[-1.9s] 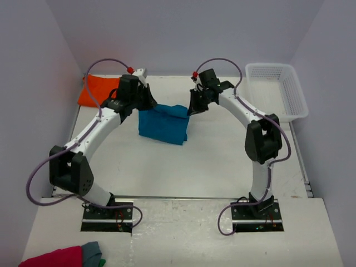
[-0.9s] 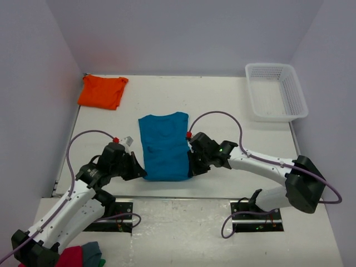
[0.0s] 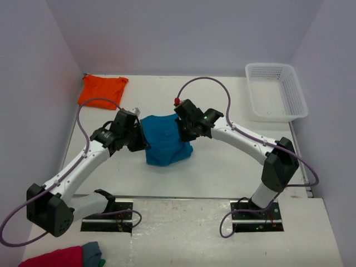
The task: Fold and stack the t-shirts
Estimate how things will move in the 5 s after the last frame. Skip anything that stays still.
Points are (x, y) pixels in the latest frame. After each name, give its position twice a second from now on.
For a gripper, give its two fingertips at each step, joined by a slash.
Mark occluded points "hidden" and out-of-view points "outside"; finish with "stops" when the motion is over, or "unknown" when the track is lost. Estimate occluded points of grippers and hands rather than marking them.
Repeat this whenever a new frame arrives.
blue t-shirt: (166, 139) (166, 127) (166, 119) (165, 118) (165, 117) (166, 125) (168, 136) (170, 146) (171, 164) (172, 168) (173, 168)
robot's left gripper: (150, 147)/(150, 147) (143, 116)/(143, 116) (148, 106)/(148, 106) (142, 94)/(147, 93) (152, 97)/(152, 97) (158, 114)/(158, 114) (158, 125)/(158, 125) (160, 149)/(160, 149) (155, 160)/(155, 160) (152, 152)/(157, 151) (154, 150)/(159, 150)
robot's right gripper: (182, 140)/(182, 140) (180, 112)/(180, 112) (180, 105)/(188, 105) (182, 99)/(197, 98) (181, 106)/(181, 106) (174, 115)/(174, 115) (177, 128)/(177, 128) (184, 152)/(184, 152) (185, 182)/(185, 182) (186, 167)/(200, 164) (196, 160)/(205, 159)

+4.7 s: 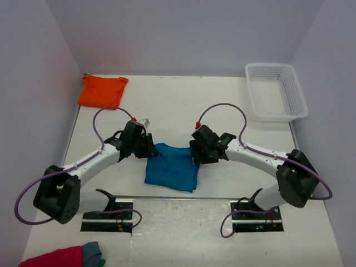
blue t-shirt: (172, 168) (173, 168) (173, 167) (173, 167) (172, 166) (167, 161) (167, 159) (167, 153) (168, 149) stops
robot's left gripper: (152, 155)/(157, 155) (154, 149)/(159, 148) (151, 149)/(156, 148) (155, 145)/(160, 144) (159, 143)/(159, 143) (152, 137)/(152, 137) (150, 139)/(150, 139) (149, 134)/(149, 134) (142, 124)/(151, 122) (152, 117)/(152, 117) (171, 132)/(171, 132)
robot's right gripper: (193, 163)/(205, 162) (192, 157)/(200, 155) (193, 153)/(193, 153) (192, 153)/(192, 153) (193, 153)/(193, 153) (193, 147)/(193, 147) (188, 141)/(188, 141) (188, 136)/(188, 136) (187, 129)/(195, 127) (191, 120)/(191, 120) (179, 131)/(179, 131)

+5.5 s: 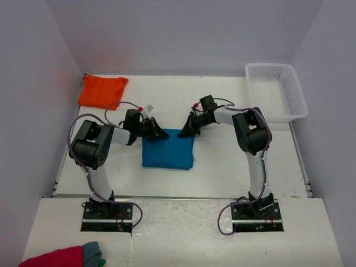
blue t-shirt: (168, 149) (168, 149) (168, 149) (173, 150) stops
robot's left gripper: (168, 136)/(168, 136) (162, 137)/(162, 137) (156, 136)/(156, 136) (143, 135)/(143, 135) (144, 140)/(145, 140) (152, 139)/(152, 139) (166, 153)/(166, 153) (161, 157)/(161, 157) (158, 162)/(158, 162) (159, 163)/(159, 163) (150, 139)/(159, 138)
robot's right gripper: (179, 136)/(179, 136) (182, 139)/(182, 139) (186, 141)/(186, 141) (193, 140)/(193, 140) (192, 134)/(192, 134) (180, 160)/(180, 160) (170, 164)/(170, 164) (173, 166)/(173, 166) (174, 165)/(174, 165) (178, 165)/(178, 165) (174, 144)/(179, 143)

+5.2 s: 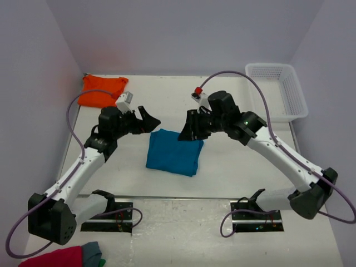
blue t-shirt: (174, 152) (174, 152) (174, 152) (174, 152) (179, 153) (188, 155) (177, 139) (165, 122) (151, 108) (135, 98) (122, 90)
robot's left gripper: (146, 123)/(159, 122) (140, 142)/(153, 139) (141, 146)/(153, 144) (147, 150)/(158, 148) (147, 150)/(158, 148) (165, 154)/(171, 152) (179, 155)/(179, 155) (167, 116)/(167, 116) (145, 106)/(145, 106) (136, 83)/(136, 83) (114, 80)/(114, 80)
robot's right gripper: (178, 138)/(184, 137) (192, 145)/(197, 143) (199, 148)/(204, 145) (199, 149)/(205, 147) (200, 149)/(206, 146) (201, 147)/(207, 145) (206, 147)/(211, 145) (204, 151)/(209, 149) (201, 153)/(206, 151) (197, 159)/(202, 157) (194, 165)/(199, 164)

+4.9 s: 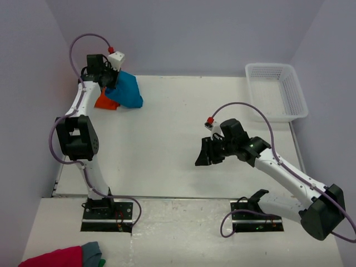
blue t-shirt: (123, 91) (118, 87) (113, 83) (111, 84) (107, 82) (105, 84) (103, 86) (102, 88) stops
robot's left gripper: (118, 82)/(118, 82) (112, 73)/(112, 73) (104, 75)/(104, 75) (103, 79)/(103, 79) (97, 75)/(98, 75) (96, 75)/(96, 75) (89, 77)/(90, 77) (79, 85)/(89, 87) (75, 66)/(94, 69) (96, 77)/(96, 77) (103, 87)/(103, 87)
robot's right gripper: (196, 164)/(200, 162) (194, 168)/(199, 167) (194, 169)/(199, 168) (194, 169)/(199, 168) (194, 169)/(199, 168) (194, 170)/(199, 169) (195, 172)/(199, 172) stops

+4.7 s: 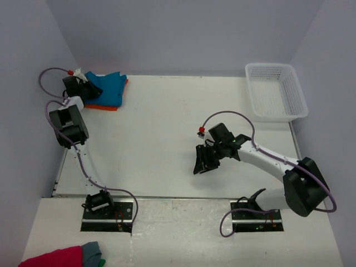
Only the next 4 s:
robot's left gripper: (103, 91)/(103, 91) (103, 90)/(103, 90) (86, 64)/(86, 64) (104, 64)/(104, 64) (99, 76)/(99, 76) (95, 81)/(95, 81) (86, 81)/(86, 81) (85, 91)/(85, 91) (84, 91)/(84, 91)

